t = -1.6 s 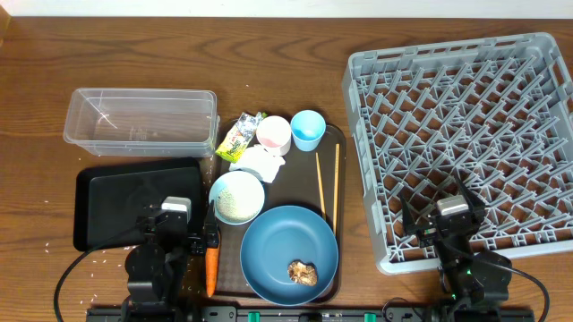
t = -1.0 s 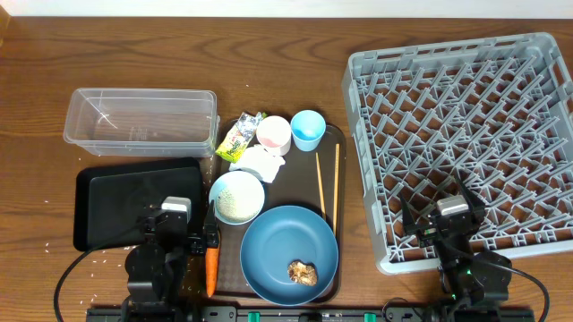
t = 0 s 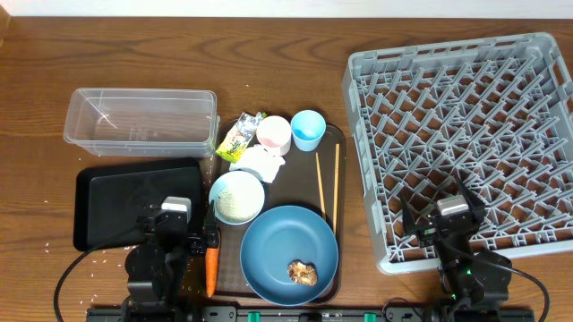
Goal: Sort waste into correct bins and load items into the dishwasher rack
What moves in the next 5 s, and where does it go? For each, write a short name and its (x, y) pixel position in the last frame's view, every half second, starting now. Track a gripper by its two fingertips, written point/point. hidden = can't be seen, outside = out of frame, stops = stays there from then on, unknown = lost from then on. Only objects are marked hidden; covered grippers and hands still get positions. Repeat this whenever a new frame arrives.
robot's left gripper: (166, 198)/(212, 203) (166, 198)/(212, 203) (166, 198)/(212, 203) (174, 192)/(219, 199) (169, 164)/(219, 177) (196, 120)/(239, 127) (235, 123)/(277, 130) (244, 114)/(280, 118) (254, 124)/(272, 126) (260, 128)/(265, 129) (264, 136)/(265, 136)
robot's right gripper: (402, 194)/(451, 179) (402, 194)/(451, 179) (402, 194)/(451, 179) (399, 191)/(449, 175) (400, 189)/(447, 175) (395, 158)/(439, 150) (386, 165)/(426, 155) (385, 172)/(425, 164) (385, 171)/(425, 163) (386, 166)/(426, 157) (386, 165)/(426, 155)

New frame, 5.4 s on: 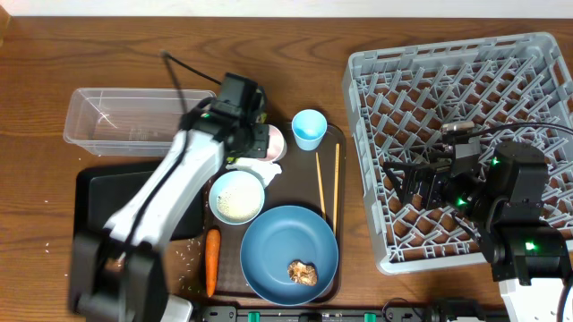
pink cup: (269, 143) (293, 143) (315, 157) (319, 167) (321, 164) (326, 154) (342, 137) (404, 92) (470, 113) (539, 159) (559, 181)
robot's left gripper: (254, 141)/(255, 142) (292, 135)/(293, 135) (315, 150)/(315, 150) (319, 157)/(319, 157) (319, 152)/(319, 153) (318, 143)/(320, 150) (294, 112)/(302, 127) (283, 105)/(292, 119) stops
robot's right gripper: (386, 164)/(425, 156) (368, 167)/(388, 133) (356, 207)/(356, 149) (324, 206)/(319, 146) (321, 191)/(318, 146) (316, 180)/(314, 146) (342, 147)/(344, 121) (406, 84)/(416, 79) (455, 125)/(480, 135) (546, 153)/(571, 175) (571, 172)/outside

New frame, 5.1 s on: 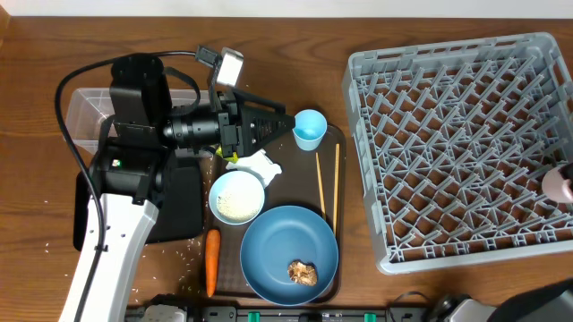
pink cup: (560, 184) (555, 191) (553, 195) (550, 196) (549, 196) (549, 196) (549, 196) (549, 196) (549, 196) hidden hidden
light blue cup: (308, 130) (308, 130) (308, 130) (308, 130) (307, 131) (304, 132) (303, 134) (304, 139) (323, 129) (335, 139) (337, 153)
robot's left gripper: (284, 108)/(292, 121) (284, 108)/(292, 121) (284, 108)/(292, 121) (284, 116)/(299, 127) (277, 111)/(302, 119) (283, 116)/(301, 121) (288, 130)/(291, 131) (290, 132)/(291, 132) (305, 116)/(306, 116) (323, 134)/(323, 134) (324, 142)/(324, 142)
robot's right gripper: (571, 170)/outside (568, 178)/outside (569, 177)/outside (566, 130)/outside (495, 126)/(527, 148) (487, 136)/(519, 159) (487, 135)/(519, 159) (487, 135)/(520, 158) (446, 138)/(475, 131) (390, 192)/(393, 137) (348, 183)/(352, 128)

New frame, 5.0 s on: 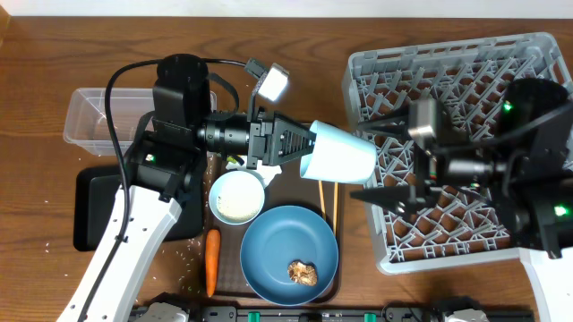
light blue cup: (338, 154) (336, 145) (409, 122) (517, 137) (538, 166) (525, 182) (510, 195) (503, 199) stops
robot's left gripper: (324, 142)/(324, 142) (323, 133)/(324, 133) (303, 96)/(309, 122) (297, 92)/(304, 117) (297, 93)/(304, 116) (297, 93)/(304, 116) (296, 94)/(304, 116) (292, 95)/(304, 111) (243, 121)/(284, 124) (236, 108)/(278, 116) (259, 125)/(263, 126)
robot's right gripper: (350, 186)/(354, 129) (336, 169)/(339, 134) (393, 140)/(415, 120) (518, 136)/(542, 153) (535, 162)/(548, 186) (523, 171)/(534, 195) (503, 183)/(518, 214) (514, 143)/(534, 174) (473, 132)/(514, 139) (455, 134)/(492, 139) (457, 138)/(494, 146)

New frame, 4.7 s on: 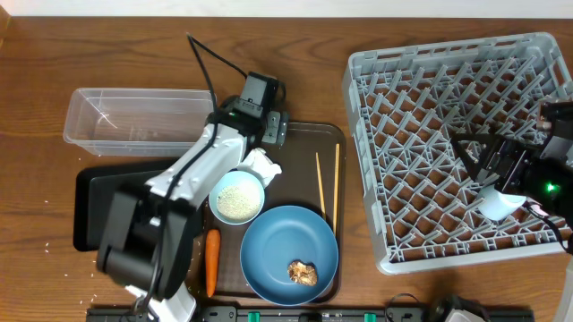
crumpled white napkin: (255, 167) (255, 167) (255, 167) (255, 167) (255, 167) (259, 169) (263, 165) (253, 135) (202, 121) (182, 128) (180, 130)
robot's left gripper: (241, 116)/(276, 124) (261, 123)/(262, 123) (229, 93)/(230, 93) (169, 95)/(192, 85) (223, 127)/(253, 128) (250, 144)/(276, 153) (269, 158)/(270, 158) (256, 98)/(257, 98) (182, 85)/(187, 85) (168, 100)/(195, 97) (220, 148)/(252, 154)

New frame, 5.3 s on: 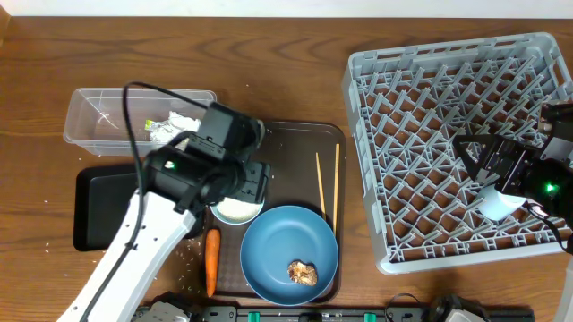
carrot: (212, 262) (212, 262) (212, 262) (212, 262) (212, 262) (212, 262) (212, 262) (213, 262) (216, 261) (224, 257) (232, 254)
robot's left gripper: (235, 173)/(265, 181) (232, 189)/(261, 193) (263, 176)/(291, 182) (221, 220)/(250, 221) (208, 255)/(235, 249) (208, 258)/(233, 249) (218, 259)/(240, 251) (210, 264)/(232, 254) (216, 265)/(237, 254) (228, 257)/(235, 253) (222, 260)/(240, 251)

